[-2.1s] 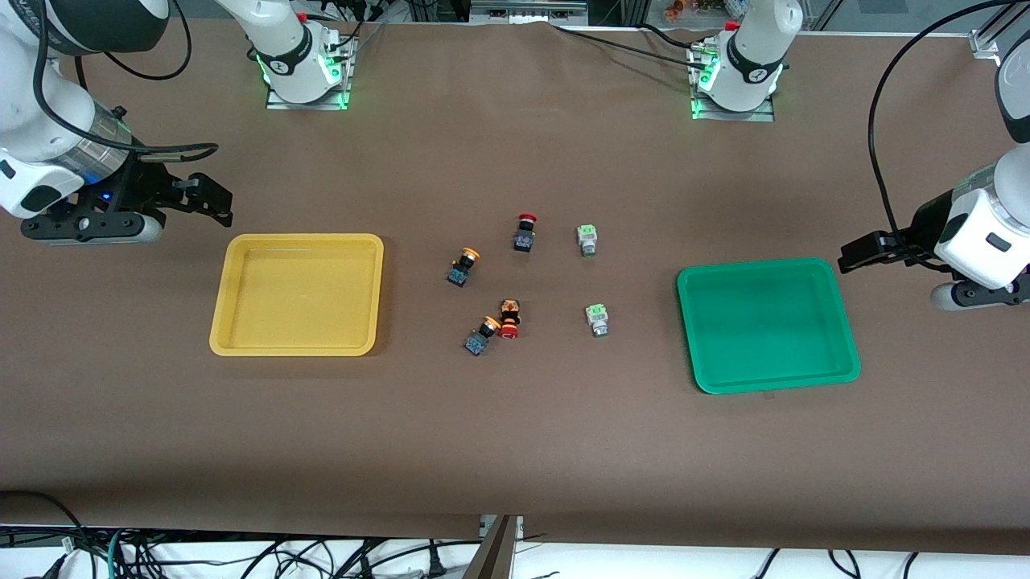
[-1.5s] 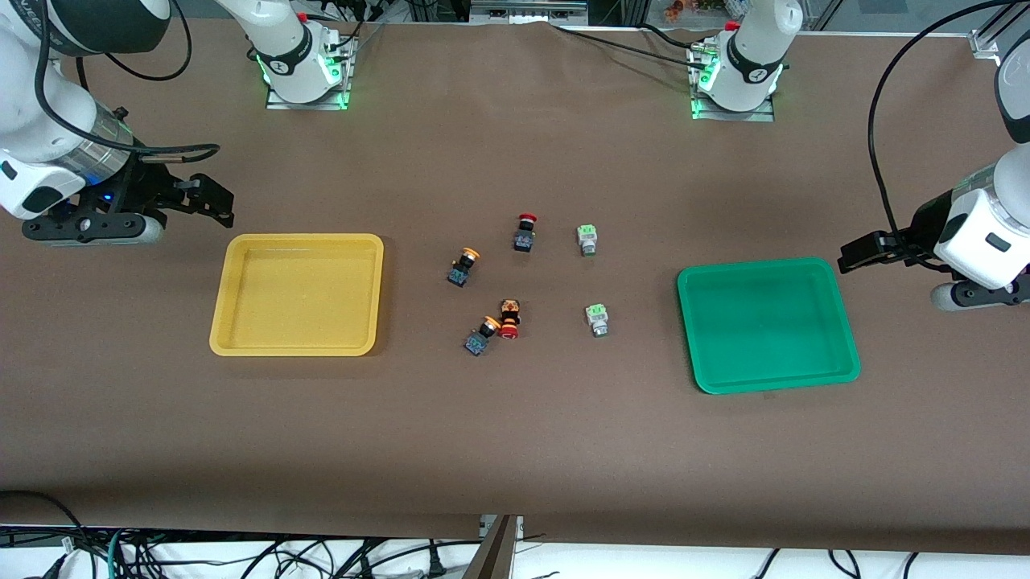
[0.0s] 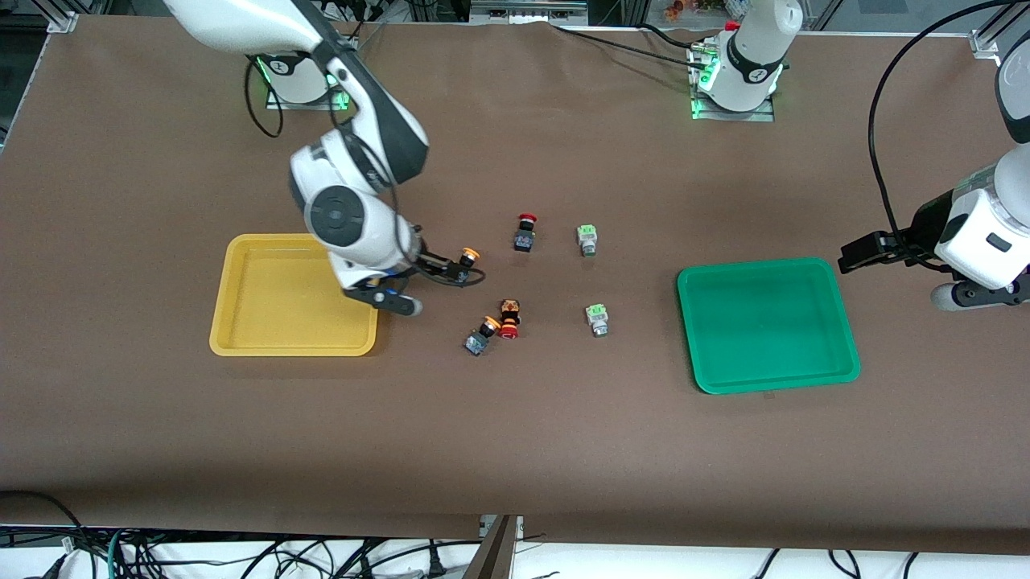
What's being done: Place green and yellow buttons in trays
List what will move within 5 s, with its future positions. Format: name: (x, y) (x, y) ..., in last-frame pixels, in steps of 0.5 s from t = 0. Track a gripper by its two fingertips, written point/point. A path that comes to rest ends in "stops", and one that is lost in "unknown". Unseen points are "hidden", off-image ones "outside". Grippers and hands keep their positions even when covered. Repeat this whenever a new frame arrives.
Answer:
yellow button: (462, 267) (462, 267) (462, 267) (417, 274) (339, 285) (309, 296) stops
robot's left gripper: (842, 266)/(901, 259) (833, 267)/(892, 261) (813, 264)/(873, 260) (791, 263)/(850, 259) (709, 284)/(764, 278) (610, 271)/(656, 266) (576, 240)/(617, 234) (573, 239)/(610, 231) (575, 240)/(597, 235) (588, 252)/(606, 250) (704, 304)/(723, 305)
robot's right gripper: (404, 260)/(447, 274) (447, 262)/(485, 276) (445, 266)/(474, 277) (432, 277)/(449, 283) (333, 297)/(353, 298) (292, 300)/(314, 299) (340, 294)/(375, 299) (446, 331)/(477, 346) (469, 340)/(497, 356) (469, 327)/(498, 344) (473, 321)/(503, 337)

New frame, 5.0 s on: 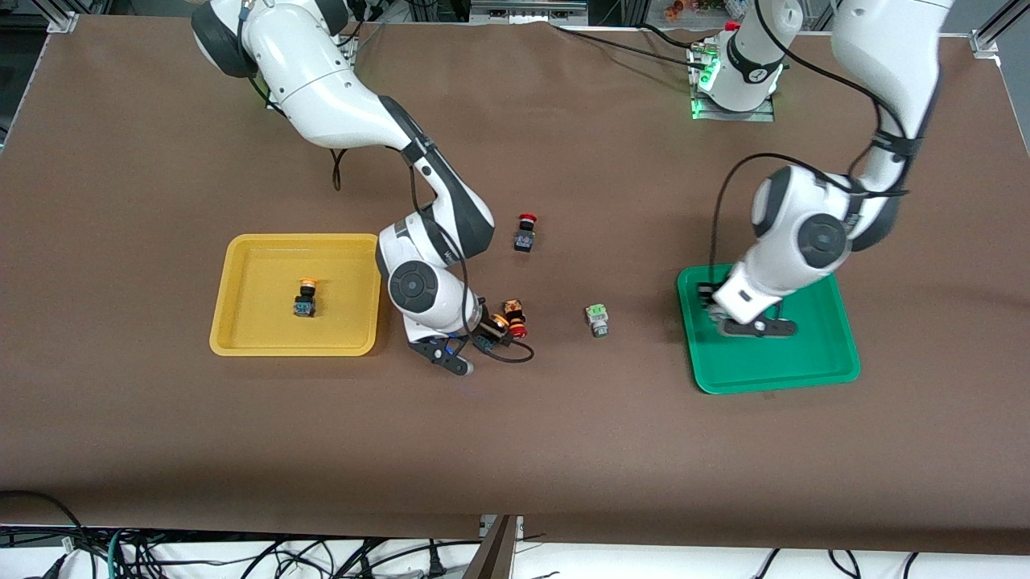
yellow button: (489, 333) (485, 330) (456, 321) (371, 302) (345, 295) stops
green button: (597, 320) (597, 320) (597, 320) (597, 320) hidden hidden hidden hidden hidden hidden (736, 320)
robot's left gripper: (701, 303)/(720, 304) (777, 307)/(795, 308) (786, 303)/(809, 305) (738, 334)/(782, 336) (616, 327)/(658, 323) (575, 312)/(616, 306) (580, 315)/(611, 309) (589, 320)/(607, 316) (695, 331)/(716, 332) (729, 316)/(748, 319) (721, 317)/(760, 321)
robot's right gripper: (473, 322)/(502, 338) (476, 329)/(499, 340) (445, 324)/(463, 330) (349, 303)/(367, 305) (333, 296)/(361, 297) (300, 278)/(348, 277) (227, 215)/(285, 212) (181, 201)/(242, 196) (185, 204)/(246, 198) (169, 215)/(232, 210) (166, 230)/(229, 226)

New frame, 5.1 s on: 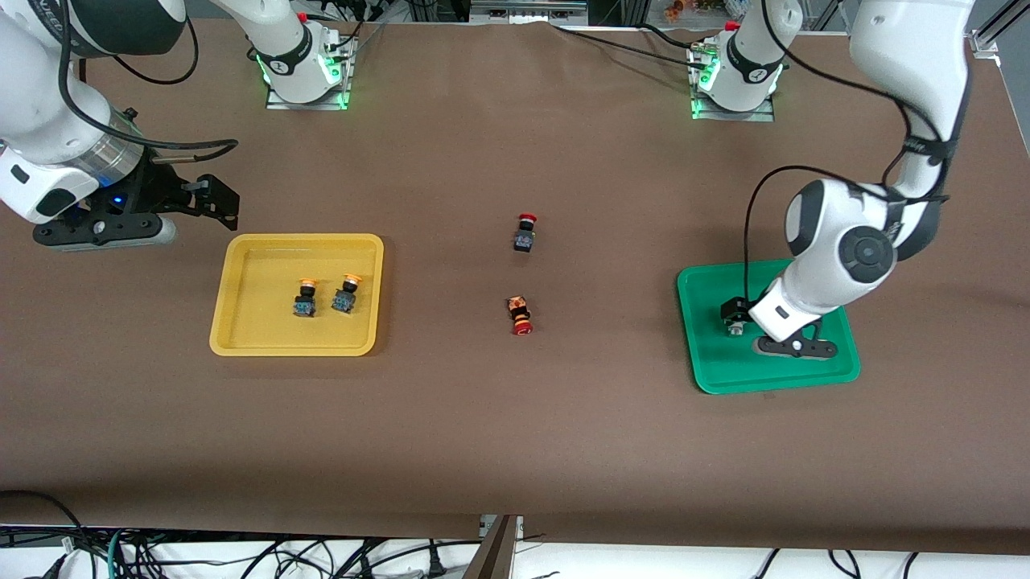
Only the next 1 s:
robot's left gripper: (728, 321)/(773, 325) (778, 292)/(834, 295) (824, 246)/(883, 243)

